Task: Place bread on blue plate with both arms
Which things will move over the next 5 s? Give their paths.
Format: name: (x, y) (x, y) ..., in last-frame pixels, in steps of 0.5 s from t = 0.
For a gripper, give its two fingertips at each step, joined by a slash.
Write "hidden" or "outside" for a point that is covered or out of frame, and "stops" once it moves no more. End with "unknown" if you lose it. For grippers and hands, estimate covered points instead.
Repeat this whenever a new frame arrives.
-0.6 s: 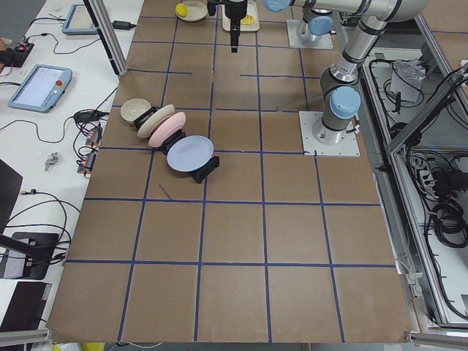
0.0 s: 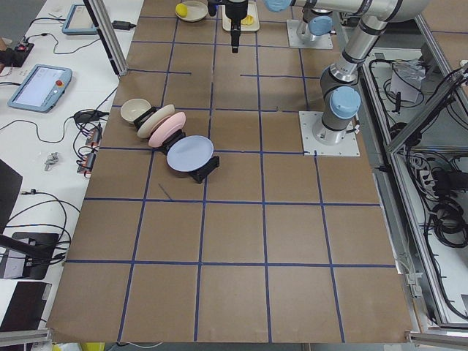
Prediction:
blue plate: (190, 154) (190, 154) (190, 154) (190, 154) (190, 154) hidden hidden hidden hidden (223, 97) (220, 83)
left gripper: (235, 53)/(235, 50) (219, 92)/(220, 89) (203, 131)/(206, 129) (189, 160)/(192, 157) (176, 178)/(179, 174) (171, 179)/(174, 175) (168, 177)/(171, 174) (170, 170)/(173, 166) (186, 145)/(188, 141) (204, 115)/(206, 111) (204, 99)/(206, 95)
right gripper: outside outside outside outside (227, 20)/(227, 15) (231, 20)/(231, 16) (235, 20)/(236, 17) (238, 21)/(239, 17) (239, 21)/(240, 18) (240, 21)/(240, 17) (236, 15)/(237, 11)

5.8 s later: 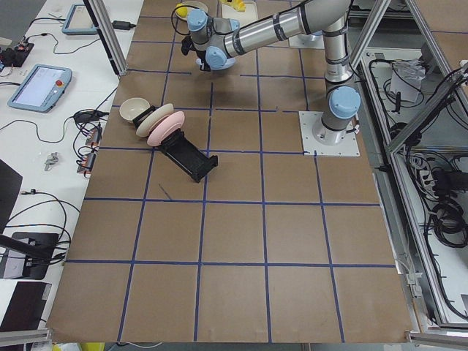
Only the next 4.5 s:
blue plate: (216, 61) (215, 68) (214, 73) stops
yellow bread: (233, 4) hidden hidden (212, 58) (217, 65) (219, 72) (219, 76) stops
left gripper: (205, 71)/(205, 68) (203, 76)/(203, 73) (205, 77)/(205, 74) (214, 68)/(214, 64) (215, 58)/(215, 54) (215, 53)/(215, 49) (216, 53)/(216, 50) stops
right gripper: (230, 4)/(230, 1) outside outside (211, 60)/(211, 56) (215, 67)/(215, 63) (218, 71)/(217, 67) (219, 72)/(218, 67) outside outside outside

